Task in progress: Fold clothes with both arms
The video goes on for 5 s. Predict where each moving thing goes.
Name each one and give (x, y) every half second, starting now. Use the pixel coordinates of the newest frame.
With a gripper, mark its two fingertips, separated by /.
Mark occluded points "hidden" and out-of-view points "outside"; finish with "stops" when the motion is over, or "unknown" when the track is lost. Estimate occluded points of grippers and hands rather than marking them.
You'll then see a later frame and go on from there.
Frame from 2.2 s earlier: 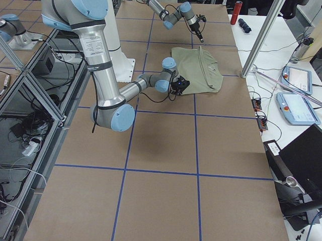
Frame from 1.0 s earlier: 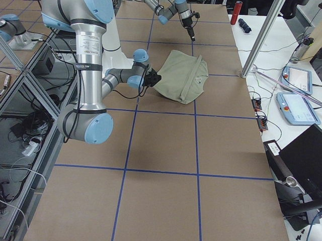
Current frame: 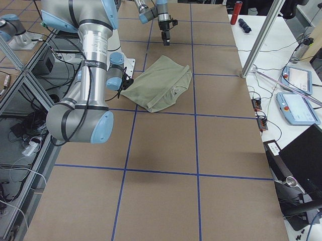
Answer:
olive green shirt: (160, 84) (160, 84) (160, 84) (160, 84) (160, 84) (161, 84) (164, 82) (174, 76) (185, 69) stops
robot's left gripper: (166, 47)/(168, 47) (160, 50)/(164, 52) (157, 55)/(160, 58) (160, 56)/(163, 59) (161, 57)/(164, 59) (162, 58)/(163, 58) (169, 54)/(170, 55) (194, 48)/(194, 48) (214, 52)/(214, 53) (216, 53)/(217, 53) (205, 45)/(207, 45)
robot's right gripper: (120, 89)/(118, 91) (133, 81)/(125, 89) (150, 82)/(141, 90) (152, 86)/(143, 94) (155, 85)/(145, 94) (156, 84)/(146, 93) (156, 84)/(147, 93) (157, 84)/(148, 93) (161, 82)/(152, 90) (166, 75)/(156, 83) (169, 70)/(162, 79)

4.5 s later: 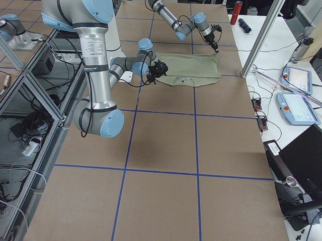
robot's left gripper: (217, 53)/(217, 53) (206, 45)/(208, 46) (201, 42)/(202, 42) (199, 42)/(201, 42) (199, 42)/(200, 43) (199, 42)/(200, 43) (199, 42)/(200, 43) (199, 42)/(200, 43) (198, 41)/(199, 42) stops
robot's right gripper: (165, 76)/(156, 83) (169, 70)/(162, 79) (164, 67)/(161, 75) (161, 66)/(162, 72) (159, 67)/(161, 73) (159, 69)/(161, 74) (158, 70)/(161, 76) (158, 73)/(161, 79) (154, 81)/(157, 86) (160, 73)/(163, 79) (166, 67)/(169, 73)

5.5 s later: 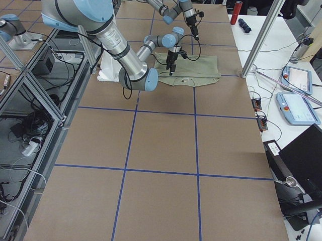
robot's right gripper: (167, 70)/(170, 76) (166, 73)/(169, 78) (166, 75)/(169, 80) (164, 84)/(167, 90) (166, 81)/(170, 87) (179, 72)/(183, 78) (186, 73)/(189, 79) (192, 79)/(195, 85) (194, 76)/(198, 82) (183, 67)/(182, 74) (167, 67)/(161, 74)

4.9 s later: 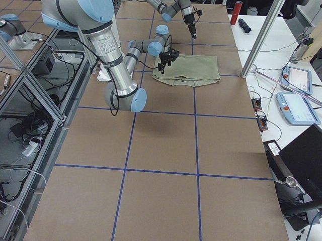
robot's left gripper: (194, 39)/(195, 39) (194, 39)/(195, 39) (194, 38)/(195, 39) (194, 38)/(195, 39) (194, 39)/(195, 39) (194, 39)/(195, 39) (189, 39)/(191, 39) (169, 46)/(173, 45) (154, 52)/(158, 52) (151, 55)/(155, 56) (148, 57)/(152, 58)
robot's right gripper: (169, 67)/(163, 74) (163, 72)/(155, 79) (162, 75)/(154, 81) (161, 76)/(155, 80) (159, 76)/(154, 79) (156, 77)/(155, 77) (154, 78)/(154, 78) (152, 79)/(152, 79) stops

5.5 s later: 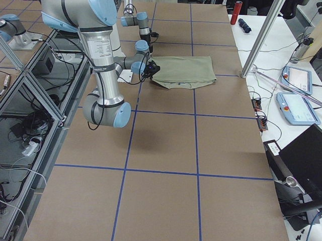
olive green shirt: (182, 72) (180, 71) (179, 71) (177, 71) (175, 72) (175, 73) (177, 73) (179, 73) stops
robot's left gripper: (148, 58)/(151, 58) (149, 58)/(149, 58) (146, 53)/(146, 53) (139, 50)/(139, 50) (139, 45)/(139, 45) (154, 42)/(155, 42) (170, 43)/(170, 43) (179, 47)/(179, 47) (185, 49)/(186, 49) (194, 50)/(196, 51) (194, 49)/(196, 49)
robot's right gripper: (152, 79)/(151, 79) (152, 79)/(151, 79) (150, 75)/(149, 75) (142, 72)/(141, 72) (141, 66)/(141, 66) (161, 64)/(160, 64) (177, 66)/(177, 67) (187, 72)/(186, 72) (191, 76)/(191, 76) (201, 80)/(197, 84) (208, 87)/(201, 95)

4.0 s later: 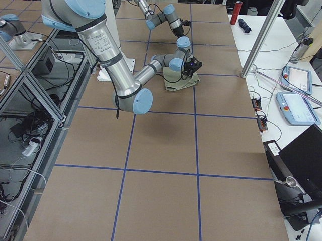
robot's left gripper: (186, 49)/(186, 49) (195, 50)/(196, 51) (195, 48)/(196, 49) (198, 33)/(198, 35) (200, 14)/(199, 16) outside/(198, 2) outside/(195, 1) outside/(194, 0) stops
robot's right gripper: (191, 76)/(191, 76) (202, 80)/(198, 84) (208, 87)/(202, 96) (213, 104)/(209, 115) (210, 130)/(212, 145) (197, 143)/(199, 159) (189, 146)/(192, 162) (191, 143)/(194, 159) (190, 143)/(194, 159) (191, 142)/(194, 158) (192, 140)/(196, 155)

